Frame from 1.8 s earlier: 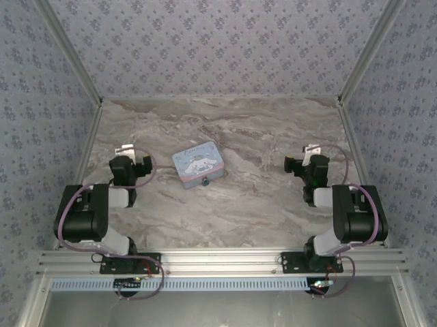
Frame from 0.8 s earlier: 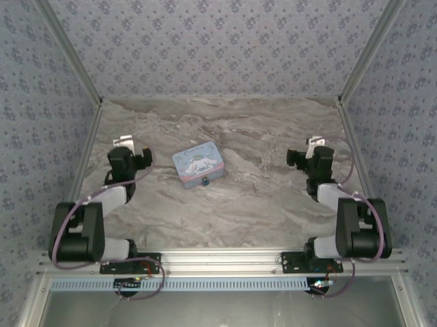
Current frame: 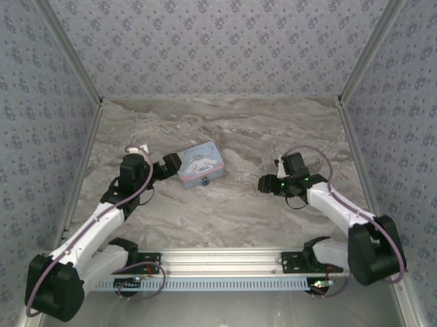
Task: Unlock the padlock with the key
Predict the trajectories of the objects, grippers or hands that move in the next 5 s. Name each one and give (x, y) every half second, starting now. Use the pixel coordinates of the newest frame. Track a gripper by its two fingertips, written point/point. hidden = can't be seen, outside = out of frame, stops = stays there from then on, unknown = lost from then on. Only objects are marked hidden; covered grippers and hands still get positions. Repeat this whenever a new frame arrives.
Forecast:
small key: (251, 189) (251, 189) (251, 189) (250, 188) (249, 187) (243, 178) (238, 164) (227, 156) (220, 155) stops
robot's left gripper: (159, 164)/(177, 156) (162, 162)/(179, 155) (160, 163)/(178, 155) (159, 162)/(177, 155) (158, 162)/(176, 155) (170, 164)/(184, 156) (192, 163)/(197, 148) (215, 165)/(215, 150) (223, 161)/(222, 149) (224, 159)/(223, 151) (224, 157)/(223, 152)
robot's right gripper: (260, 185)/(274, 188) (253, 188)/(262, 190) (253, 188)/(260, 190) (253, 189)/(257, 189) (251, 187)/(251, 187) (244, 176)/(245, 176) (241, 160)/(241, 160) (226, 153)/(227, 153) (223, 153)/(223, 153) stops

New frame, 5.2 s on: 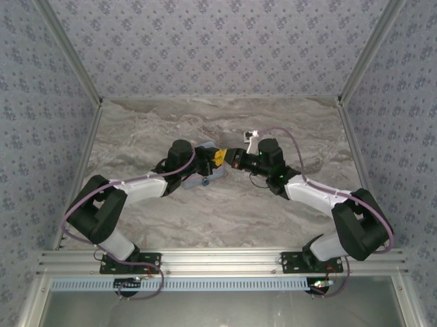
small key: (221, 156) (222, 155) (220, 151) (206, 131) (209, 135) (209, 136) (208, 136) (208, 136) (210, 140) (231, 157) (234, 164)
robot's left gripper: (224, 156)/(223, 153) (223, 154)/(223, 154) (219, 151)/(219, 151) (203, 125)/(203, 125) (209, 122)/(210, 122) (210, 121)/(210, 121) (210, 121)/(210, 121) (210, 121)/(210, 121) (188, 125)/(201, 124) (150, 158)/(168, 145) (168, 165)/(183, 153)
robot's right gripper: (222, 153)/(223, 154) (224, 154)/(224, 154) (230, 149)/(234, 150) (227, 144)/(231, 143) (215, 140)/(217, 136) (210, 140)/(212, 137) (208, 138)/(209, 136) (207, 137)/(208, 136) (214, 144)/(214, 144) (233, 159)/(233, 159) (236, 166)/(236, 166)

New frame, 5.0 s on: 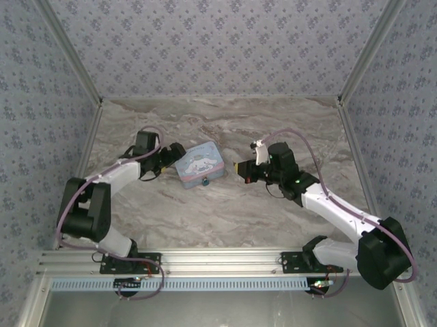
light blue cartoon tin box: (199, 165) (204, 165) (209, 165) (210, 163) (212, 161) (212, 160) (213, 158) stops
small key: (234, 164) (235, 168) (235, 171) (232, 168) (229, 166) (226, 164) (225, 161) (224, 159) stops
robot's left gripper: (167, 165)/(183, 153) (188, 150)/(201, 142) (184, 139)/(200, 132) (180, 163)/(196, 159) (192, 182)/(206, 178) (192, 166)/(206, 162) (193, 169)/(206, 166) (197, 174)/(209, 171) (201, 173)/(210, 171) (206, 173)/(214, 171) (212, 175)/(218, 173)
robot's right gripper: (236, 166)/(236, 166) (237, 170)/(237, 170) (236, 173)/(237, 173) (231, 173)/(231, 173) (228, 167)/(228, 167) (227, 164)/(227, 164) (225, 160)/(226, 160) stops

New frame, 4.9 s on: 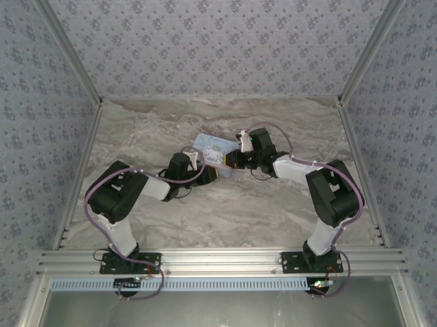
small key: (224, 158) (223, 158) (222, 159) (224, 161) (227, 169) (228, 176) (226, 178) stops
robot's right gripper: (224, 160)/(225, 160) (224, 161)/(224, 161) (224, 161)/(224, 161) (224, 161)/(224, 161) (230, 175)/(230, 174) (230, 180)/(230, 179) (229, 183)/(229, 183) (227, 178)/(228, 178) stops

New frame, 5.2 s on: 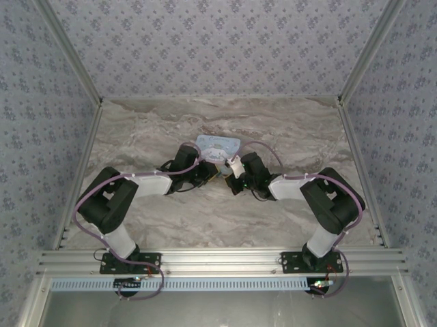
robot's left gripper: (215, 174)/(218, 172) (216, 173)/(218, 171) (216, 172)/(218, 170) (216, 172)/(218, 170) (216, 172)/(218, 170) (217, 171)/(219, 169) (218, 169)/(220, 167) (220, 174)/(223, 171) (217, 178)/(225, 170) (211, 184)/(218, 175) (214, 181)/(220, 174)

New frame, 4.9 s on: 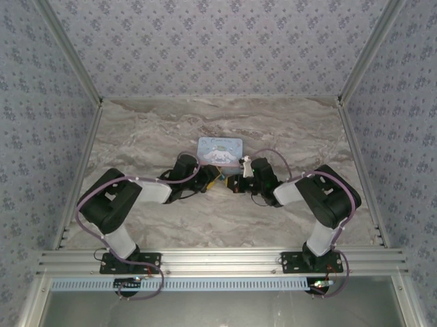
robot's left gripper: (214, 181)/(220, 174) (215, 179)/(219, 173) (217, 177)/(220, 172) stops
robot's right gripper: (226, 181)/(226, 181) (223, 180)/(224, 180) (222, 179)/(223, 179) (223, 178)/(223, 179) (221, 176)/(221, 177) (221, 176)/(221, 177) (224, 173)/(229, 175) (231, 178)/(239, 171) (229, 190)/(234, 178) (223, 183)/(227, 174) (222, 178)/(224, 175)

